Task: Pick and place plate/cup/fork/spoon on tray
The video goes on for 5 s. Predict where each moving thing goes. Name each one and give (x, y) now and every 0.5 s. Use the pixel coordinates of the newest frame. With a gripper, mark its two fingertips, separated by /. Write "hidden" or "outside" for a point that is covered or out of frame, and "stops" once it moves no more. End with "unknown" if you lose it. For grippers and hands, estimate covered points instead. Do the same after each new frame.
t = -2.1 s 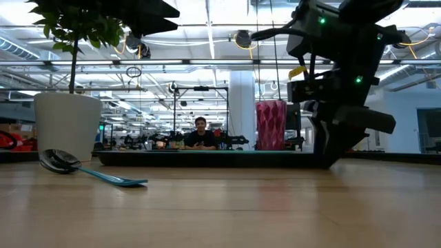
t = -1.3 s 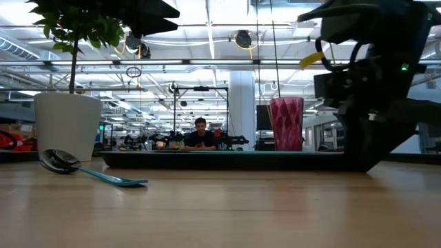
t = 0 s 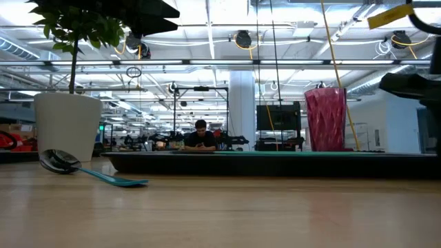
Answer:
green plate: (296, 154) (298, 154) (301, 154) (305, 154) (313, 154) stops
robot's left gripper: (177, 27)/(179, 15) (177, 27)/(179, 15) (177, 27)/(179, 15) (177, 27)/(179, 15) (177, 27)/(179, 15) (177, 27)/(179, 15) (177, 27)/(179, 15) (177, 27)/(179, 15) (177, 27)/(179, 15) (178, 22)/(180, 9) (178, 18)/outside
robot's right gripper: outside outside outside outside outside outside outside (395, 114)/(391, 114) (299, 76)/(298, 78) (251, 25)/(250, 28) (229, 13)/(231, 14)

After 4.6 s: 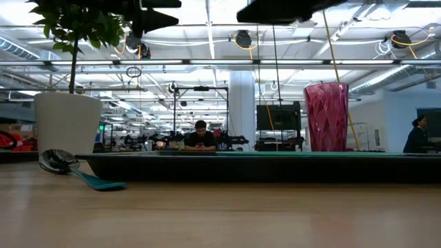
robot's left gripper: (178, 21)/(180, 5) (178, 18)/outside (178, 19)/outside (178, 17)/outside (180, 16)/outside outside (160, 48)/(166, 25) (127, 82)/(129, 71) (100, 116)/(68, 112) (98, 146)/(56, 153) (92, 158)/(54, 167)
robot's right gripper: (243, 21)/(243, 23) (232, 18)/(235, 17) (229, 27)/(231, 25) (231, 47)/(232, 44) (231, 48)/(232, 45) (233, 54)/(233, 51) (233, 56)/(234, 52) (241, 62)/(242, 58) (244, 66)/(244, 62) (246, 70)/(246, 66) (246, 71)/(247, 67)

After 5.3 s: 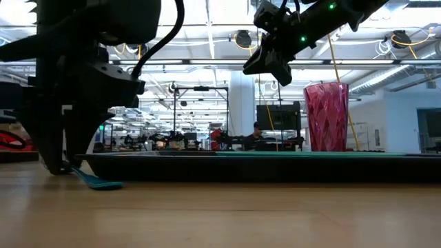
spoon with teal handle: (75, 171) (75, 172) (54, 172) (50, 170) (50, 170) (50, 170) (50, 170) (50, 170) (65, 141) (83, 106) (124, 112)
robot's left gripper: (78, 168)/(60, 173) (81, 166)/(68, 169) (42, 171)/(26, 174) (67, 133)/(55, 134) (92, 128)/(68, 131) (93, 141)/(55, 146) (78, 142)/(43, 146) (72, 174)/(41, 178) (45, 178)/(44, 179) (75, 109)/(75, 109) (128, 117)/(128, 117)
robot's right gripper: (247, 71)/(247, 67) (247, 71)/(247, 67) (248, 73)/(249, 69) (248, 73)/(248, 69) (249, 66)/(250, 62) (263, 52)/(264, 50) (270, 48)/(271, 45) (270, 49)/(271, 46) (269, 46)/(271, 43) (266, 30)/(268, 29) (271, 30)/(274, 28)

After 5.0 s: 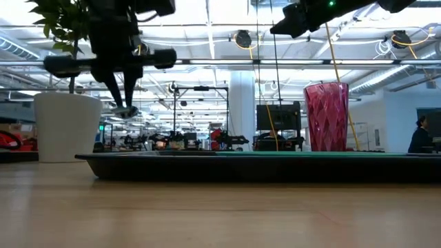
spoon with teal handle: (124, 112) (160, 125) (162, 140) (159, 150) stops
robot's left gripper: (128, 117)/(128, 117) (168, 129)/(167, 130) (161, 143)/(160, 143) (157, 160)/(155, 160) (162, 160)/(159, 160) (164, 159)/(157, 160) (182, 146)/(164, 148) (182, 97)/(166, 103) (133, 61)/(136, 54) outside outside
robot's right gripper: (271, 30)/(274, 28) (274, 30)/(277, 28) (274, 30)/(277, 28) (274, 29)/(277, 27) (274, 29)/(277, 27) (274, 29)/(277, 27) (274, 29)/(277, 27) (274, 28)/(277, 26) (266, 26)/(268, 24) (265, 37)/(266, 36) (275, 43)/(275, 42)

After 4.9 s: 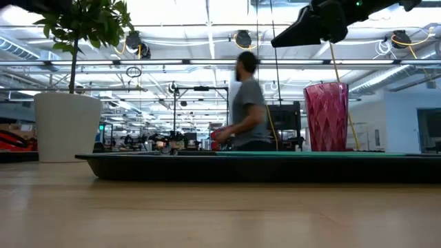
robot's left gripper: outside (13, 91)/outside (20, 85)/outside outside outside outside outside outside outside outside outside
robot's right gripper: (273, 42)/(273, 41) (281, 35)/(282, 35) (282, 22)/(284, 25) (281, 24)/(283, 28) (274, 33)/(277, 38) (270, 29)/(273, 34) stops

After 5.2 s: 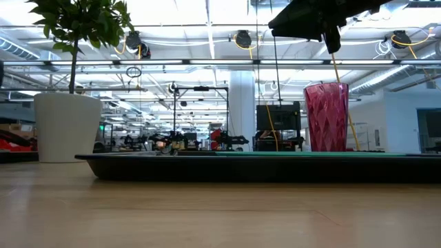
fork with peach handle: hidden hidden (44, 70) (138, 90) (163, 142) (172, 148) (181, 153) (185, 156) stops
robot's left gripper: outside outside (71, 80)/(68, 81) (157, 98)/(156, 98) (179, 134)/(178, 134) (192, 149)/(190, 149) (195, 148)/(188, 150) (199, 146)/(191, 148) (210, 97)/(205, 100) (225, 42)/(223, 40) (223, 53)/(223, 51)
robot's right gripper: (271, 28)/(274, 34) (271, 27)/(273, 32) (273, 16)/(276, 21) (281, 2)/(284, 6) (283, 8)/(286, 11) (284, 16)/(287, 18) (286, 18)/(289, 19) (287, 17)/(290, 18) (288, 17)/(290, 17) (295, 28)/(296, 29) (345, 57)/(346, 59)

